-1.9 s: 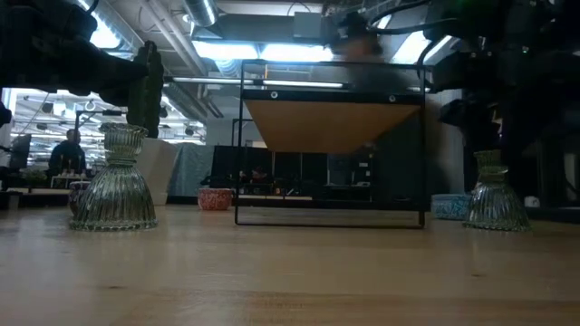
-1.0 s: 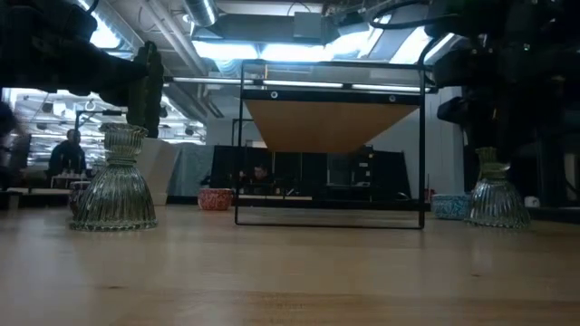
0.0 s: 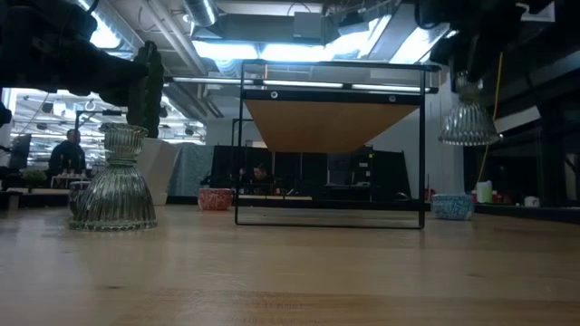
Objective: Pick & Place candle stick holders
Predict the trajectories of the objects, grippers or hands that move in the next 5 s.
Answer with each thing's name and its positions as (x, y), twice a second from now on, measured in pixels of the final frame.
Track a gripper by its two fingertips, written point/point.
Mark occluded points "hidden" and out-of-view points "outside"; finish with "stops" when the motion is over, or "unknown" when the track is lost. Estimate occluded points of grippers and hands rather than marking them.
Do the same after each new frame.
ribbed glass candlestick holder: (469, 114) (451, 91) (415, 84) (393, 86) (386, 90) (385, 90) (382, 90) (374, 94) (361, 103) hidden hidden
robot's right gripper: (471, 75)/(456, 86) (450, 55)/(440, 66) (409, 48)/(403, 58) (384, 60)/(380, 69) (384, 62)/(379, 70) (383, 62)/(379, 70) (382, 61)/(378, 70) (370, 66)/(368, 74) (355, 76)/(353, 84) (339, 88)/(341, 92) (336, 92)/(340, 95)

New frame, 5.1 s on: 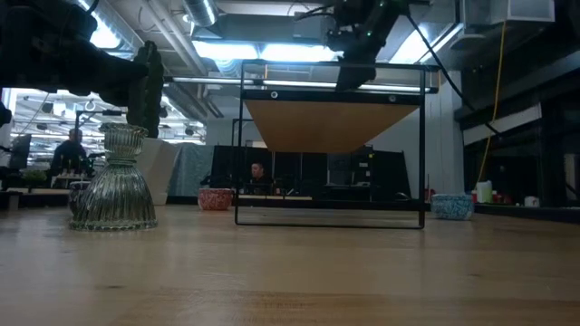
robot's right gripper: (336, 95)/(341, 98) (333, 103)/(338, 107) (331, 102)/(336, 106) (329, 84)/(335, 89) (351, 79)/(356, 85) (358, 97)/(363, 102) (360, 106)/(363, 109) (352, 102)/(354, 105) (350, 102)/(352, 104) (349, 106)/(349, 106) (350, 113)/(350, 114)

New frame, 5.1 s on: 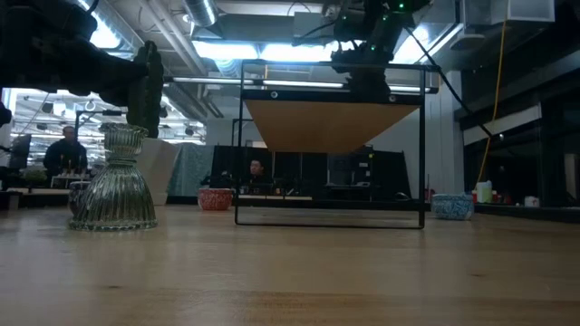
robot's right gripper: (351, 116)/(351, 116) (338, 113)/(338, 113) (332, 108)/(332, 108) (329, 111)/(329, 111) (322, 113)/(322, 113) (322, 112)/(322, 112) (323, 112)/(323, 112) (337, 96)/(337, 96) (354, 93)/(354, 93) (399, 103)/(399, 103) (441, 118)/(441, 118)

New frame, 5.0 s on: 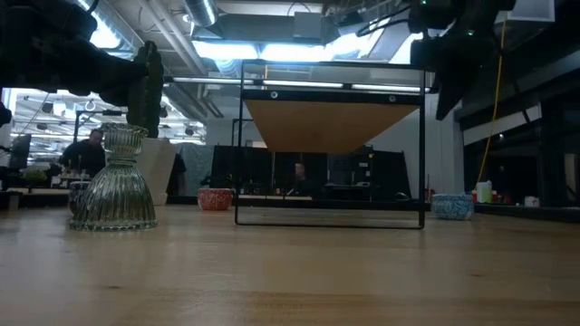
robot's right gripper: (441, 118)/(441, 118) (463, 129)/(461, 132) (464, 142)/(465, 148) (462, 152)/(468, 160) (447, 168)/(459, 174) (442, 180)/(453, 181) (438, 180)/(449, 181) (436, 179)/(449, 181) (434, 180)/(450, 180) (435, 185)/(451, 185) (439, 197)/(455, 195)

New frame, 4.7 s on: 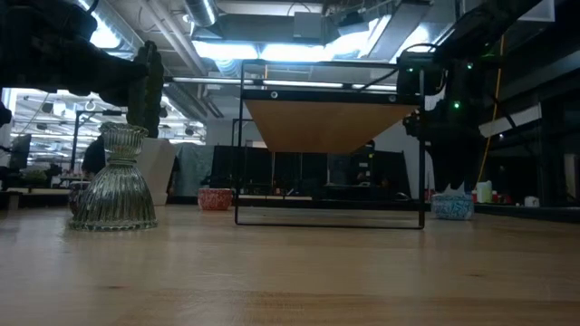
blue speckled candle holder: (452, 206) (452, 206) (452, 206) (452, 206) (452, 206) (452, 206) (452, 206) (452, 198) (450, 178) (438, 139) hidden
robot's right gripper: (439, 191)/(456, 189) (443, 200)/(459, 199) (446, 204)/(462, 202) (442, 203)/(459, 202) (445, 209)/(461, 207) (446, 209)/(461, 207) (447, 209)/(460, 207) (447, 209)/(460, 207) (450, 184)/(461, 184) (432, 135)/(441, 140) (416, 100)/(423, 107)

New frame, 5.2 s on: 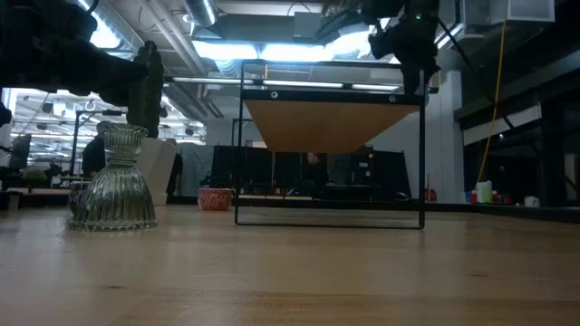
robot's right gripper: (407, 94)/(412, 102) (381, 101)/(380, 108) (356, 105)/(356, 112) (353, 115)/(353, 122) (354, 116)/(354, 123) (353, 116)/(353, 123) (352, 116)/(352, 123) (354, 116)/(353, 123) (355, 115)/(355, 123) (358, 110)/(357, 117) (374, 78)/(373, 90)

